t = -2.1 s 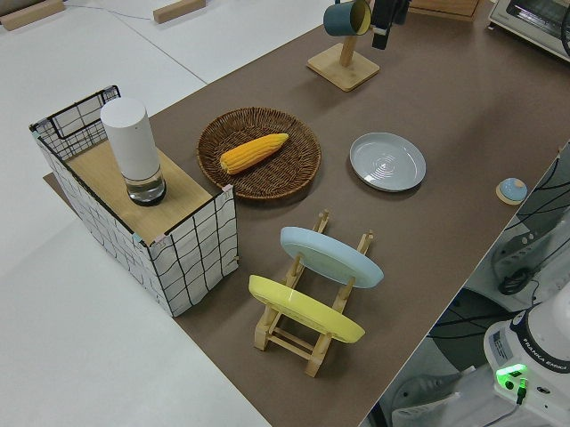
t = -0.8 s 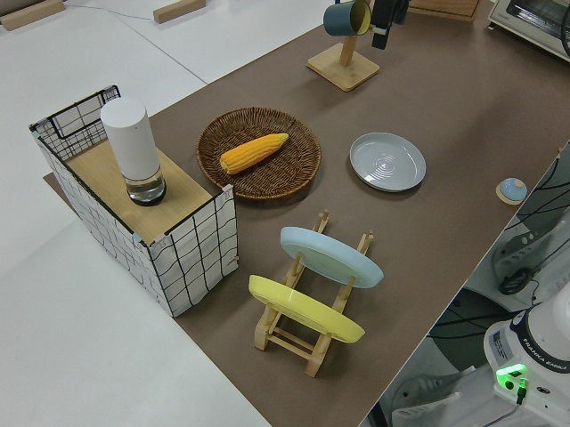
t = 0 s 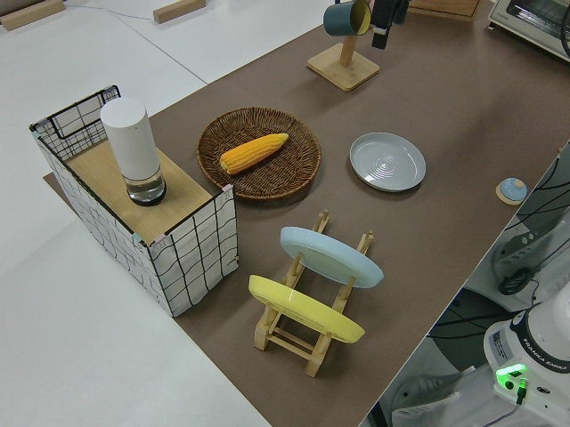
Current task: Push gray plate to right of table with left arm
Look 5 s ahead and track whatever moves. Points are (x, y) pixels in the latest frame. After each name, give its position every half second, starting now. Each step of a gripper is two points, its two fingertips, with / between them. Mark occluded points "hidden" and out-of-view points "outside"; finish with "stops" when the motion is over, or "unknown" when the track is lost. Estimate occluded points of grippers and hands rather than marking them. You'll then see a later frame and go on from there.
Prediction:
gray plate: (387, 162) (387, 162) (387, 162) (387, 162) (387, 162) (387, 162) (389, 162) (392, 163) (395, 163) (398, 161) (401, 159)
black robot gripper: (379, 48)/(399, 23) (374, 55)/(394, 30) (372, 87)/(391, 61) (372, 125)/(388, 98) (371, 164)/(386, 136) (374, 191)/(388, 162) (377, 198)/(388, 175) (380, 195)/(387, 181) (383, 192)/(386, 185) (386, 189)/(389, 183) (390, 185)/(392, 181)

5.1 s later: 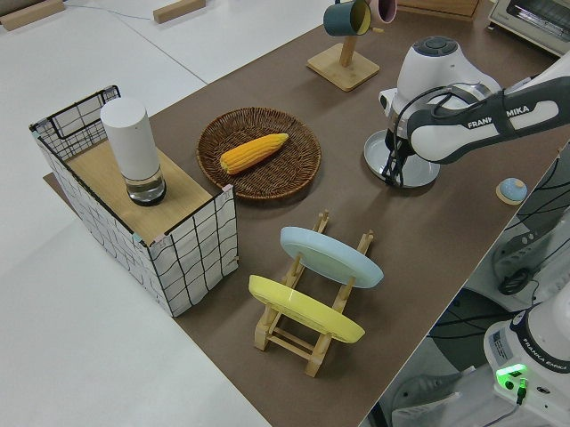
gray plate: (402, 158) (415, 151) (428, 144) (441, 132) (454, 120) (467, 109) (474, 102) (481, 95) stops
black robot gripper: (390, 185)/(393, 181) (402, 176)/(404, 172) (414, 167)/(416, 163) (425, 153)/(427, 149) (436, 138)/(438, 134) (447, 124)/(449, 121) (456, 118)/(458, 114) (464, 112)/(466, 108) (463, 113)/(471, 104) (462, 112)/(474, 98) (461, 110)/(477, 92)

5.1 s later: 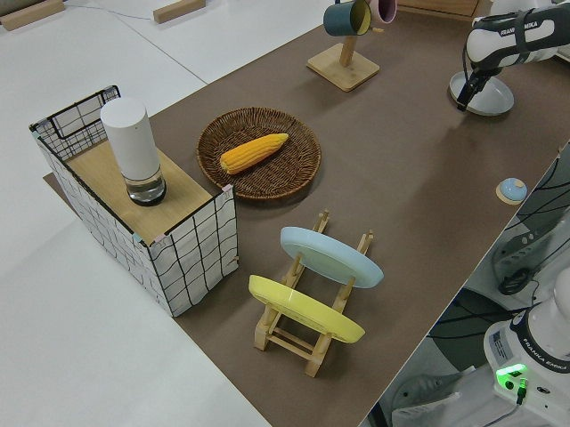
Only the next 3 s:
black robot gripper: (460, 109)/(478, 90) (450, 102)/(468, 82) (438, 94)/(457, 73) (419, 87)/(438, 64) (403, 71)/(422, 46) (392, 49)/(411, 20) (379, 48)/(400, 19)

